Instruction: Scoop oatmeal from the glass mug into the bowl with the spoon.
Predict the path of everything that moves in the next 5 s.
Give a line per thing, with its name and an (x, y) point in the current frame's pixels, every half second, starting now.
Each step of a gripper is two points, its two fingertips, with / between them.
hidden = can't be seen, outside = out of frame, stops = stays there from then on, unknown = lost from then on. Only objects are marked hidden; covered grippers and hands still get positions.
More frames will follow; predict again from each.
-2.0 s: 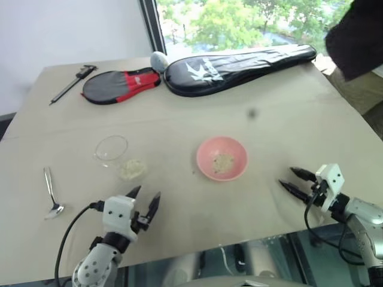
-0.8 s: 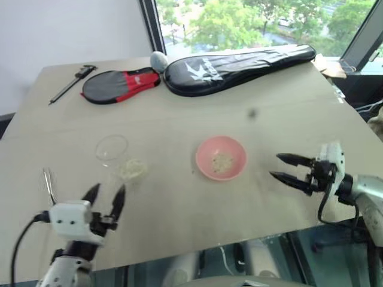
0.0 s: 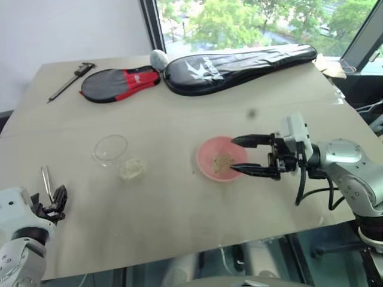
metal spoon: (51, 196) (45, 193) (40, 177) (42, 98) (130, 75) (153, 87) (158, 89) (158, 87) (174, 81) (193, 72) (199, 69)
glass mug: (120, 160) (118, 160) (117, 160) (116, 159) (110, 161) (106, 163) stops
pink bowl: (222, 158) (221, 159) (220, 158) (221, 159) (216, 159) (213, 159) (212, 158) stops
left gripper: (39, 193)/(63, 185) (46, 197)/(57, 192) (40, 179)/(46, 177) (41, 99)/(50, 99) (129, 74)/(135, 78) (152, 86)/(156, 90) (158, 87)/(162, 91) (158, 86)/(163, 90) (87, 63)/(116, 76) (42, 126)/(76, 134) (59, 168)/(85, 171)
right gripper: (231, 141)/(229, 166) (228, 138)/(226, 164) (227, 131)/(223, 156) (213, 100)/(206, 120) (177, 61)/(168, 71) (158, 49)/(152, 52) (159, 51)/(154, 53) (162, 52)/(157, 54) (186, 45)/(182, 47) (212, 36)/(208, 38) (220, 32)/(217, 34)

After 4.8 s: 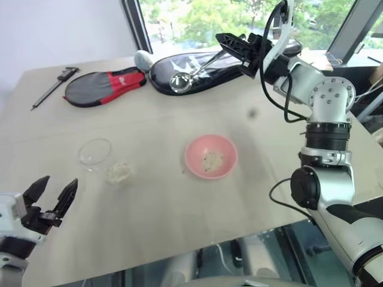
metal spoon: (199, 70) (200, 68) (202, 68) (197, 70) (187, 98) (180, 127) (181, 129) (187, 118) (192, 113) (196, 107) (203, 106)
glass mug: (106, 161) (107, 163) (109, 161) (125, 156) (155, 143) (170, 136) (172, 136) (175, 136) stops
left gripper: (50, 176)/(77, 178) (72, 156)/(96, 160) (89, 152)/(101, 156) (110, 141)/(115, 145) (141, 126)/(145, 131) (158, 119)/(161, 124) (160, 118)/(163, 123) (162, 117)/(165, 122) stops
right gripper: (219, 33)/(215, 36) (222, 29)/(218, 31) (223, 29)/(220, 32) (217, 30)/(214, 32) (195, 64)/(192, 67) (177, 106)/(174, 109) (180, 107)/(177, 110) (196, 89)/(193, 92) (207, 83)/(204, 86) (211, 76)/(208, 78) (221, 75)/(217, 77)

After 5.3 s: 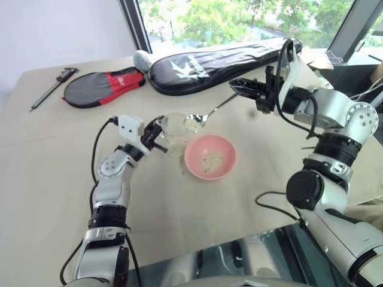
metal spoon: (212, 111) (222, 123) (226, 121) (209, 85) (179, 109) (203, 121) (232, 134) (239, 136) stops
pink bowl: (210, 157) (210, 157) (210, 157) (210, 157) (210, 157) (214, 153) (218, 148) stops
left gripper: (163, 116)/(166, 121) (163, 116)/(166, 120) (162, 116)/(165, 120) (158, 117)/(161, 121) (155, 120)/(158, 124) (155, 120)/(158, 125) (154, 121)/(158, 125) (154, 121)/(158, 125) stops
right gripper: (232, 80)/(229, 83) (229, 98)/(225, 101) (222, 100)/(219, 104) (215, 52)/(212, 55) (184, 76)/(181, 79) (179, 75)/(176, 78) (177, 75)/(174, 78) (197, 92)/(197, 103) (228, 120)/(233, 143) (242, 121)/(247, 143) (242, 127)/(246, 144)

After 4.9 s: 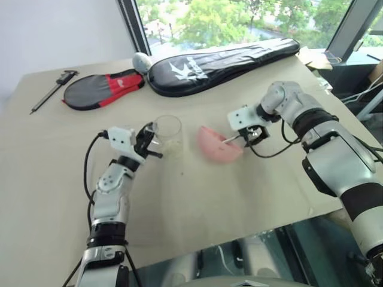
metal spoon: (239, 135) (242, 136) (233, 136) (232, 135) (232, 134) (230, 131) (226, 116) (199, 102) (171, 88) (149, 77) (151, 92)
glass mug: (169, 136) (168, 137) (168, 137) (168, 137) (168, 137) (168, 137) (168, 137) (166, 138) (164, 139) stops
pink bowl: (219, 145) (220, 145) (215, 146) (215, 148) (212, 151) (206, 156) stops
left gripper: (152, 122)/(156, 126) (150, 123)/(154, 127) (150, 123)/(154, 127) (150, 123)/(154, 127) (150, 123)/(154, 127) (151, 123)/(154, 127) (151, 123)/(155, 127) (149, 125)/(153, 129) (146, 127)/(150, 131) (144, 129)/(148, 133) (144, 129)/(148, 133)
right gripper: (242, 126)/(246, 145) (245, 132)/(247, 138) (241, 131)/(242, 136) (240, 131)/(241, 136) (241, 129)/(242, 133) (237, 127)/(238, 131) (232, 114)/(233, 118) (203, 104)/(203, 109) (174, 95)/(172, 99) (151, 87)/(148, 91) (153, 101)/(150, 105)

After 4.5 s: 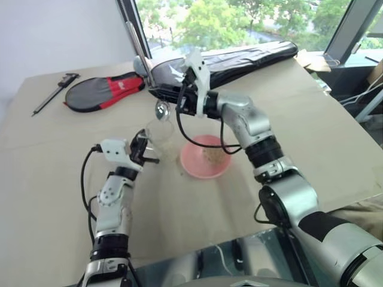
metal spoon: (149, 77) (151, 92) (152, 108) (165, 132) (142, 143) (148, 151) (148, 151) (162, 144) (178, 135) (180, 131) (181, 131)
glass mug: (162, 141) (162, 141) (162, 141) (161, 141) (153, 146) (157, 152) (157, 152) (164, 146) (171, 138) (174, 136) (175, 136)
left gripper: (144, 129)/(148, 133) (144, 129)/(148, 133) (144, 129)/(148, 133) (142, 130)/(147, 134) (124, 145)/(151, 148) (128, 143)/(153, 146) (130, 143)/(154, 146) (130, 136)/(155, 141) (130, 127)/(155, 133) (131, 139)/(157, 147) (131, 161)/(157, 173)
right gripper: (151, 87)/(148, 91) (153, 101)/(150, 105) (155, 115)/(152, 119) (160, 105)/(153, 118) (183, 62)/(174, 75) (196, 52)/(186, 63) (196, 52)/(186, 63) (197, 52)/(187, 63) (197, 51)/(187, 63) (219, 74)/(210, 85) (254, 112)/(247, 123)

